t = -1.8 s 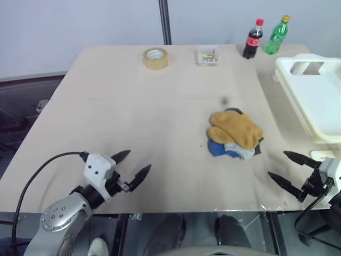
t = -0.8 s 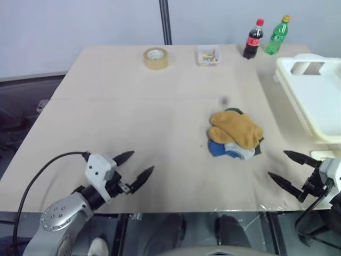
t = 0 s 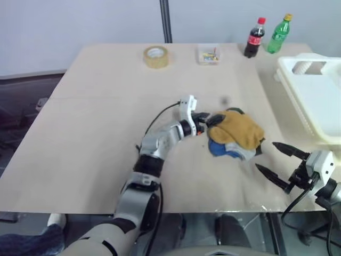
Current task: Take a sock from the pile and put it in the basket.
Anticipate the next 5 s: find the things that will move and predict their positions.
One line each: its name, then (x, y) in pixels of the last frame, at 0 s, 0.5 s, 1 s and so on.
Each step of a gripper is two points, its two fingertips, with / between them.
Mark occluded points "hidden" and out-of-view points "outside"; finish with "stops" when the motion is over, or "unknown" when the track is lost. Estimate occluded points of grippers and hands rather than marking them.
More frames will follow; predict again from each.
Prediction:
mustard yellow sock: (236, 129) (237, 129) (235, 129) (233, 129) (219, 132) (184, 148) (168, 156) stops
left gripper: (210, 114)/(225, 116) (223, 124)/(229, 123) (217, 122)/(221, 121) (210, 121)/(213, 119) (193, 131)/(194, 130) (155, 157)/(156, 157) (141, 162)/(144, 162) (139, 158)/(144, 160) (166, 149)/(172, 151) (200, 134)/(205, 135) (213, 129)/(216, 129)
right gripper: (255, 163)/(272, 143) (252, 168)/(269, 147) (249, 168)/(267, 148) (247, 169)/(264, 148) (245, 169)/(262, 147) (242, 167)/(257, 145) (239, 166)/(253, 143) (239, 165)/(253, 142) (237, 165)/(251, 142) (235, 161)/(250, 140) (233, 159)/(249, 138)

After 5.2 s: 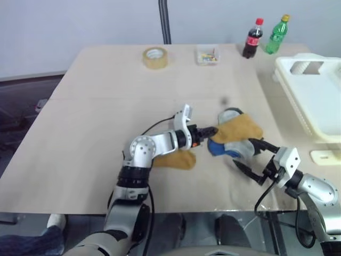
mustard yellow sock: (237, 130) (237, 130) (237, 130) (223, 126) (175, 130) (177, 126) (175, 126) (175, 126) (177, 142) (169, 153) (167, 155)
left gripper: (216, 130)/(218, 130) (216, 131)/(217, 130) (213, 132)/(214, 132) (195, 123)/(197, 122) (149, 129)/(151, 128) (153, 128)/(155, 127) (150, 129)/(152, 128) (151, 131)/(153, 130) (150, 142)/(152, 140) (137, 152)/(139, 150) (141, 155)/(142, 153)
right gripper: (232, 159)/(248, 139) (232, 156)/(248, 137) (237, 154)/(256, 134) (237, 156)/(255, 136) (236, 156)/(252, 134) (204, 126)/(219, 110) (194, 131)/(205, 123) (195, 128)/(198, 125) (205, 143)/(207, 141) (197, 156)/(199, 154) (192, 156)/(193, 154)

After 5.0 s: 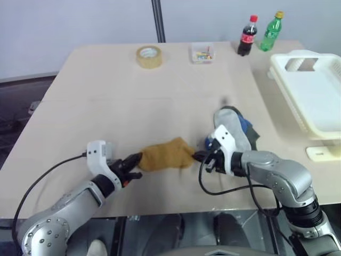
mustard yellow sock: (165, 157) (165, 157) (165, 157) (165, 157) (166, 156) (166, 154) (168, 151) (171, 148) (172, 148) (174, 148) (178, 148)
mustard yellow sock: (167, 155) (166, 155) (166, 155) (166, 155) (167, 154) (167, 152) (169, 149) (172, 146) (173, 146) (174, 146) (178, 147)
left gripper: (141, 155)/(142, 153) (132, 157)/(150, 154) (134, 155)/(148, 153) (144, 153)/(149, 151) (158, 154)/(163, 152) (162, 149)/(166, 147) (160, 140)/(163, 138) (159, 133)/(162, 131) (161, 130)/(164, 126) (164, 124)/(167, 119) (180, 125)/(184, 122)
right gripper: (192, 156)/(193, 154) (188, 156)/(197, 137) (172, 153)/(180, 135) (172, 154)/(180, 135) (172, 155)/(180, 136) (171, 154)/(179, 135) (172, 153)/(179, 135) stops

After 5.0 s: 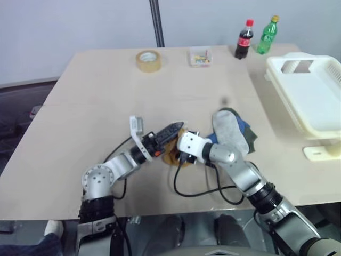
mustard yellow sock: (178, 148) (180, 149) (180, 149) (180, 149) (180, 149) (178, 149) (233, 128) (287, 108) (323, 97) (329, 96) (327, 96)
mustard yellow sock: (178, 147) (180, 148) (180, 148) (180, 148) (180, 148) (178, 147) (233, 127) (287, 107) (323, 96) (329, 95) (327, 95)
left gripper: (180, 125)/(184, 122) (184, 140)/(187, 138) (184, 140)/(187, 138) (183, 140)/(186, 138) (170, 139)/(180, 143) (159, 140)/(173, 154) (162, 133)/(176, 148) (165, 125)/(179, 143) (166, 123)/(181, 140) (170, 123)/(182, 142) (169, 124)/(181, 148)
right gripper: (175, 152)/(181, 134) (180, 155)/(187, 131) (184, 144)/(195, 126) (178, 147)/(190, 131) (181, 155)/(191, 141) (182, 153)/(188, 147) (233, 132)/(237, 127) (284, 111)/(286, 107) (315, 103)/(317, 100) (316, 95)/(327, 88) (316, 101)/(326, 91)

